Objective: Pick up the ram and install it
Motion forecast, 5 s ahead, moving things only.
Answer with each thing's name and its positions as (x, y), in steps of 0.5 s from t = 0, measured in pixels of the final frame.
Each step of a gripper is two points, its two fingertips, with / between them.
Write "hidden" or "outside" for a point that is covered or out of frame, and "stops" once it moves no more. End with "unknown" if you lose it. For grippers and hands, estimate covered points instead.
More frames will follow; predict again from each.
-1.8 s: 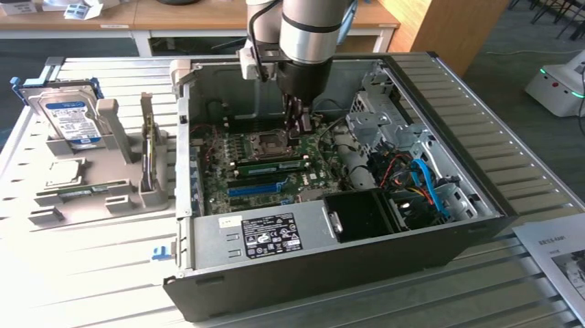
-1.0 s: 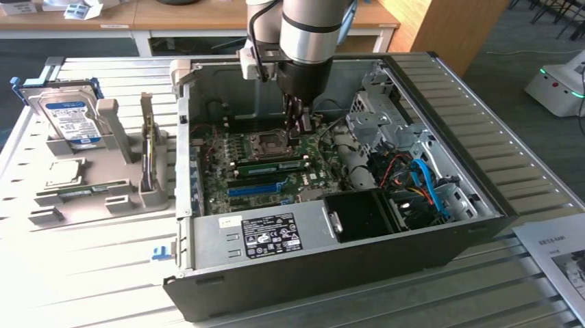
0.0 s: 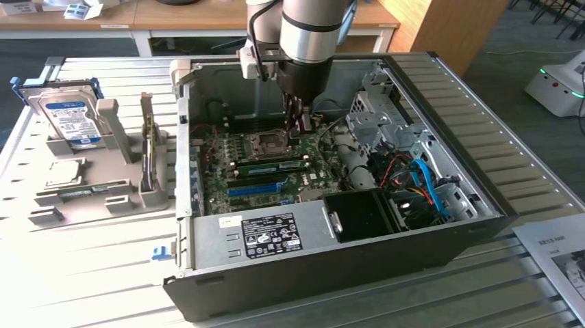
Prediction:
gripper: (313, 135)/(313, 135) (314, 132)/(314, 132) (314, 131)/(314, 131) (315, 129)/(315, 129) (315, 127)/(315, 127) (316, 126)/(316, 126) stops

